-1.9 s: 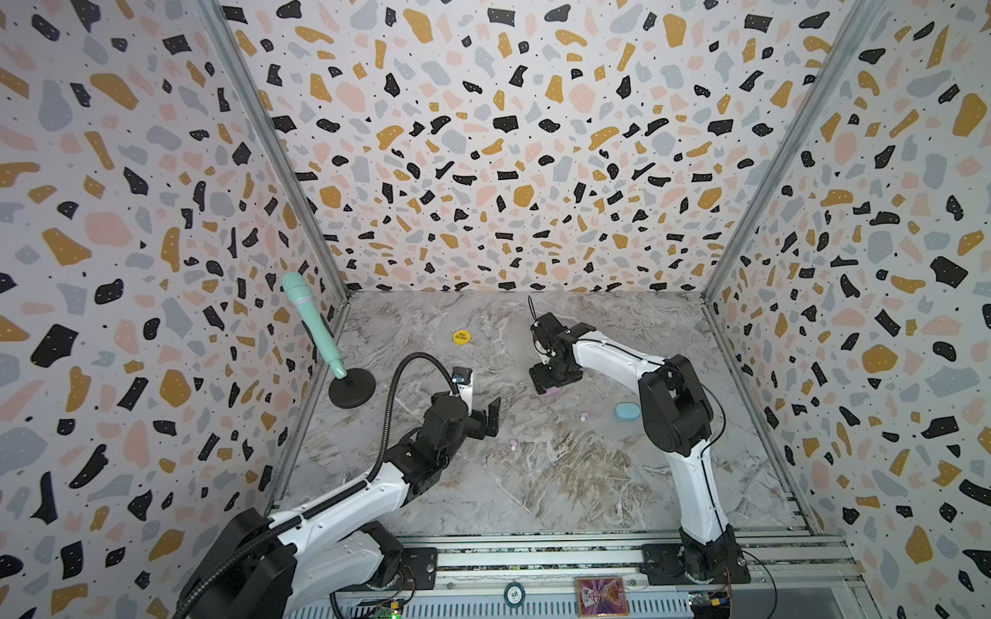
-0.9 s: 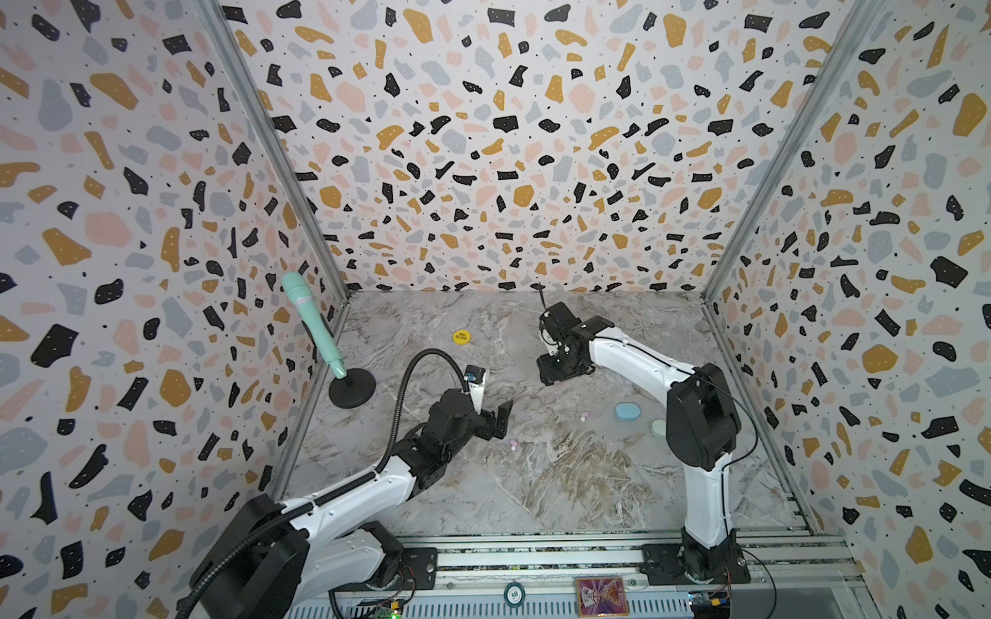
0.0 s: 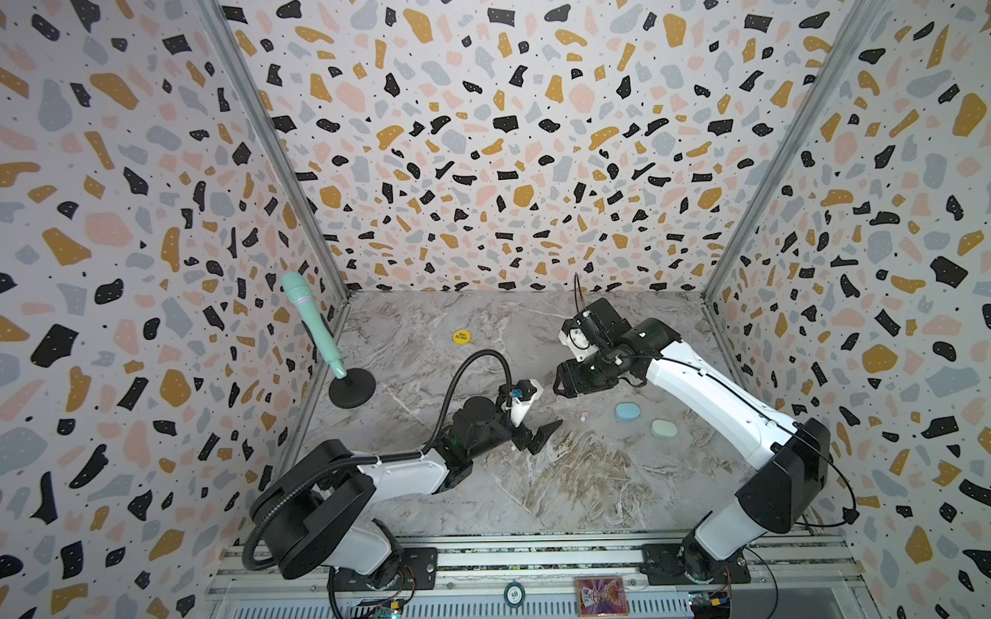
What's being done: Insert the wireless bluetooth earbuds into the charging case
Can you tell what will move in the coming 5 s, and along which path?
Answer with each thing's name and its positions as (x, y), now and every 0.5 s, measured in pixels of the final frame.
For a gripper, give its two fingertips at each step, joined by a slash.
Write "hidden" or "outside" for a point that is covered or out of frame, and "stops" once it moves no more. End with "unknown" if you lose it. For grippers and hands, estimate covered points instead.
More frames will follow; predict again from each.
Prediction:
robot's left gripper: (535, 390)/(561, 423) (558, 384)/(576, 415) (561, 391)/(576, 416) (563, 392)/(575, 412) (563, 392)/(573, 409) (563, 392)/(573, 409) (564, 394)/(573, 410) (566, 399)/(574, 416) (564, 407)/(571, 425) (563, 414)/(569, 432) (561, 416)/(567, 434)
robot's right gripper: (555, 391)/(577, 386) (548, 397)/(570, 393) (548, 398)/(570, 394) (550, 398)/(571, 394) (550, 398)/(571, 394) (550, 397)/(571, 394) (550, 398)/(572, 396) (548, 389)/(577, 386) (571, 410)/(599, 389) (561, 426)/(578, 391) (557, 425)/(574, 392)

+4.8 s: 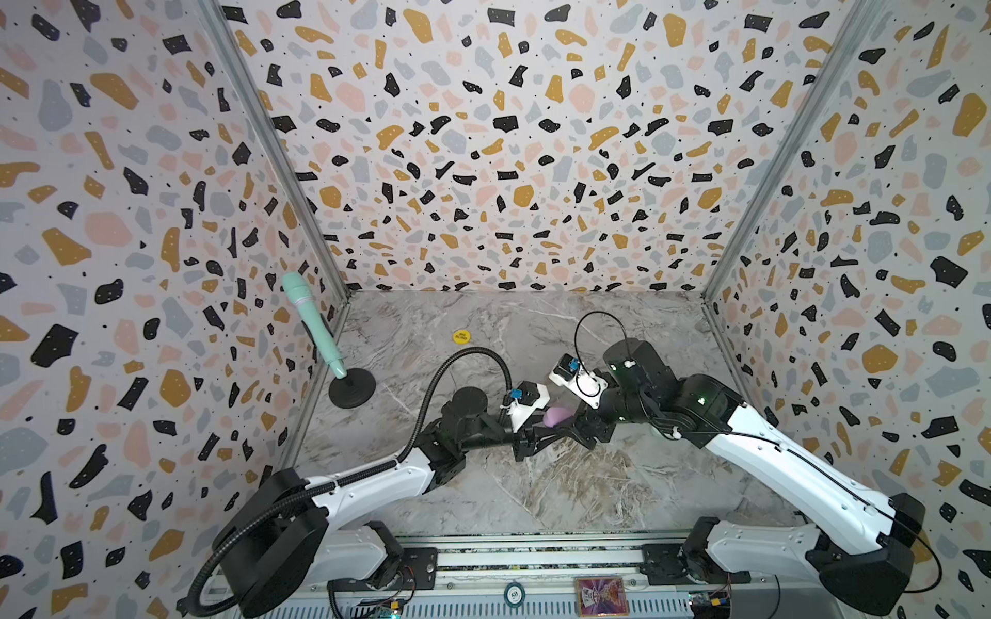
pink charging case: (557, 416) (554, 418) (553, 416) (547, 410) (535, 401) (531, 398) stops
robot's left gripper: (562, 415)/(568, 434) (559, 416)/(566, 433) (558, 418)/(564, 436) (553, 413)/(560, 431) (536, 400)/(545, 415) (532, 398)/(542, 412) stops
robot's right gripper: (556, 427)/(573, 393) (558, 423)/(576, 391) (564, 406)/(586, 377) (565, 405)/(591, 373) (580, 415)/(610, 397) (577, 424)/(607, 430) (570, 416)/(595, 427) (564, 407)/(586, 415) (567, 405)/(587, 409) (573, 411)/(588, 412) (576, 411)/(584, 412)

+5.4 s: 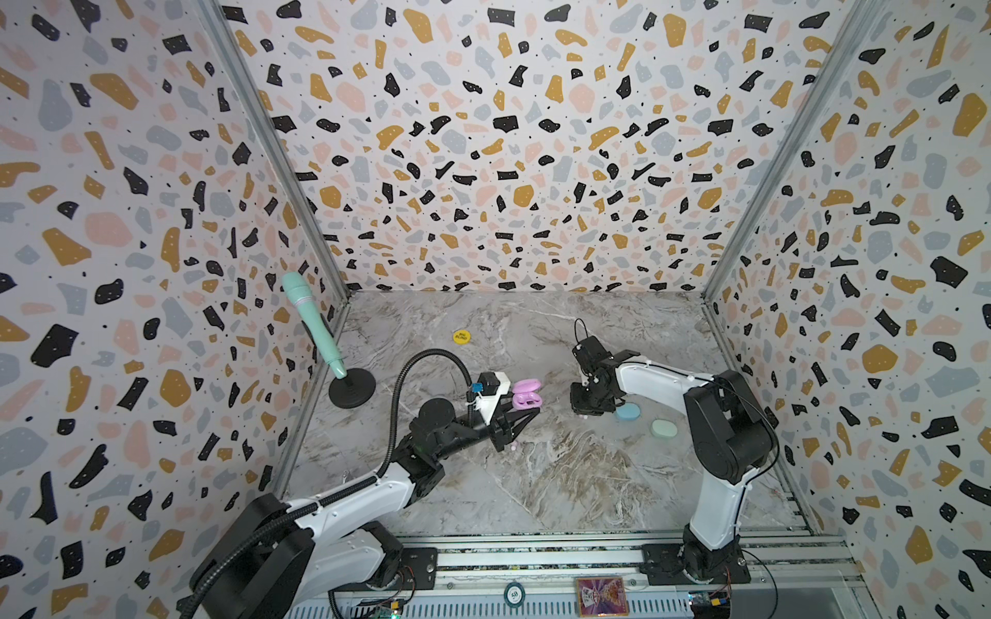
pink charging case: (526, 395) (532, 393) (542, 391) (548, 392) stops
first pink earbud: (584, 416) hidden hidden (572, 396) (563, 399) (558, 401) stops
robot's left gripper: (528, 395)/(538, 409) (533, 396)/(543, 410) (547, 393)/(554, 408) (551, 393)/(558, 409) (560, 401)/(564, 419) stops
robot's right gripper: (577, 411)/(582, 412) (575, 390)/(579, 390) (583, 381)/(586, 381) (574, 394)/(576, 394) (559, 401)/(561, 400) (558, 399)/(559, 398) (557, 399)/(559, 398) (557, 397)/(560, 395) stops

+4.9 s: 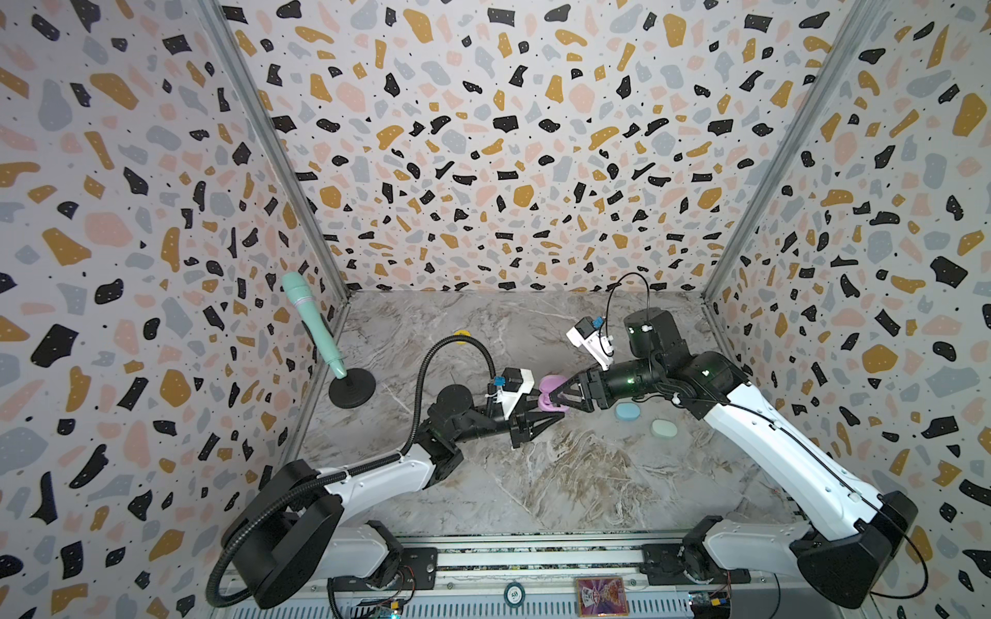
pink charging case: (553, 393) (547, 396) (522, 383) (496, 372) (470, 363) (460, 361) stops
first pink earbud: (551, 401) (548, 402) (524, 389) (499, 378) (474, 369) (464, 367) stops
second pink earbud: hidden hidden hidden (514, 446) hidden hidden (525, 449) (533, 447) (536, 446) (536, 446) hidden
robot's left gripper: (558, 399)/(564, 416) (551, 398)/(558, 415) (528, 388)/(536, 403) (499, 373)/(510, 385) (472, 362)/(485, 372) (461, 361)/(474, 369) stops
robot's right gripper: (551, 395)/(564, 388) (556, 394)/(570, 386) (558, 429)/(574, 420) (535, 457)/(555, 446) (510, 447)/(533, 436) (506, 444)/(529, 433) (525, 439)/(549, 429) (543, 428)/(568, 420) (528, 426)/(553, 420) (523, 435)/(546, 428) (520, 445)/(543, 437)

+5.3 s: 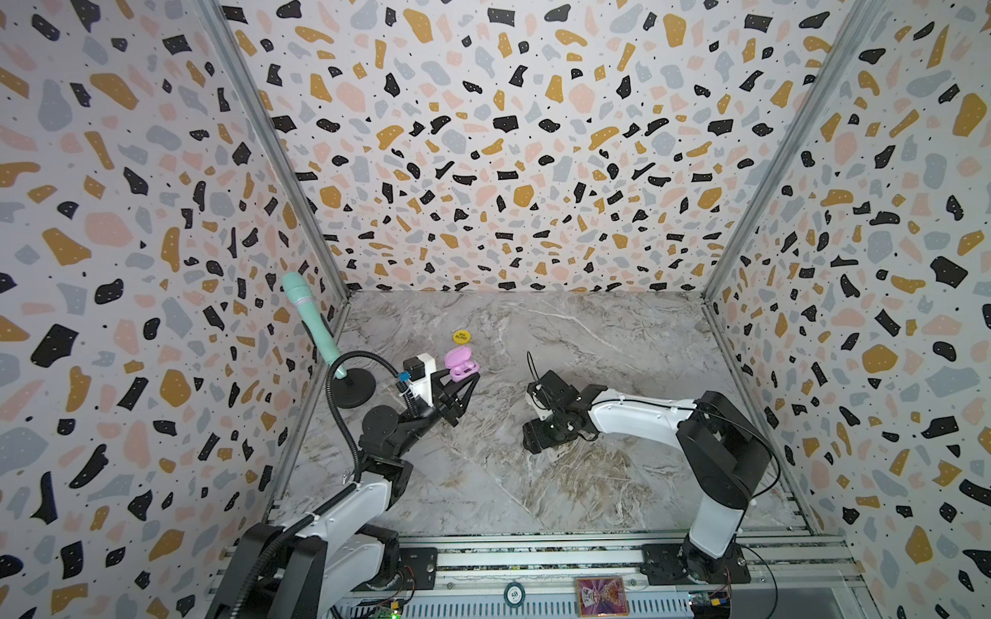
pink charging case: (461, 364) (462, 364) (463, 364) (463, 364) (463, 364) (465, 364) (476, 366) (498, 368) (513, 372) stops
first pink earbud: (466, 370) (467, 370) (468, 370) (468, 370) (468, 370) (470, 371) (481, 372) (502, 374) (513, 378) hidden hidden
second pink earbud: hidden hidden (537, 446) hidden hidden hidden hidden hidden (517, 376) (508, 377) (506, 379)
robot's left gripper: (465, 366)/(477, 374) (466, 366)/(478, 375) (467, 366)/(478, 375) (467, 367)/(478, 375) (467, 367)/(478, 375) (467, 367)/(478, 375) (482, 372)/(492, 381) (503, 372)/(512, 384) (519, 375)/(528, 388) stops
robot's right gripper: (526, 445)/(549, 437) (523, 431)/(538, 423) (531, 441)/(541, 433) (531, 441)/(540, 435) (532, 443)/(538, 438) (534, 440)/(538, 437) (542, 409)/(546, 407) (531, 384)/(535, 383) (517, 375)/(520, 375) (509, 375)/(512, 375) (506, 380)/(508, 379)

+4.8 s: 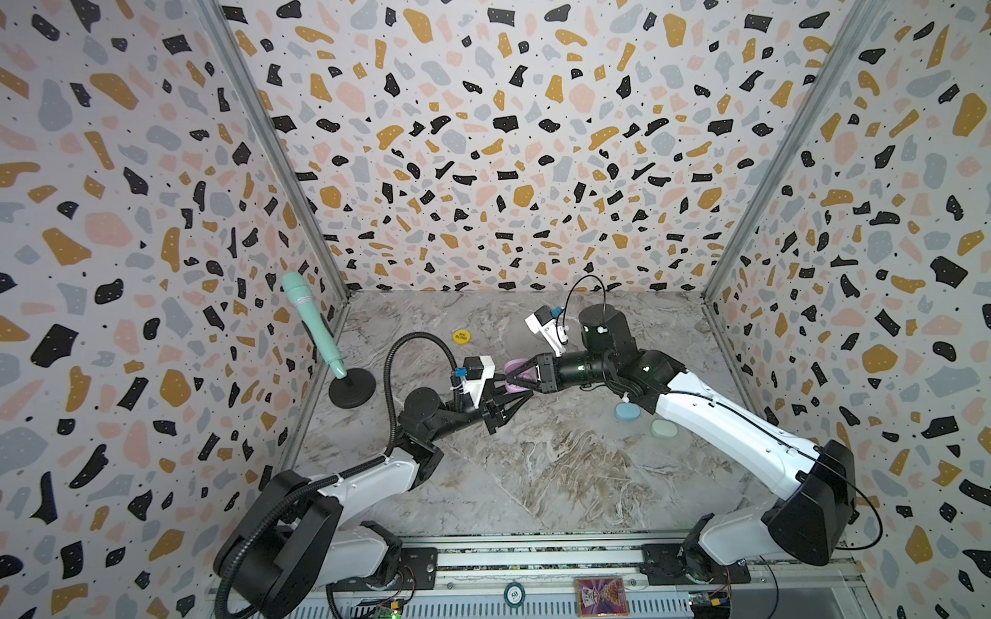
robot's right gripper: (506, 379)/(509, 378) (506, 379)/(509, 379) (507, 379)/(513, 378) (509, 380)/(515, 379) (512, 383)/(520, 382) (513, 382)/(522, 381) (516, 369)/(526, 367) (501, 343)/(519, 339) (517, 377)/(535, 372) (517, 383)/(538, 377) (497, 386)/(525, 376)

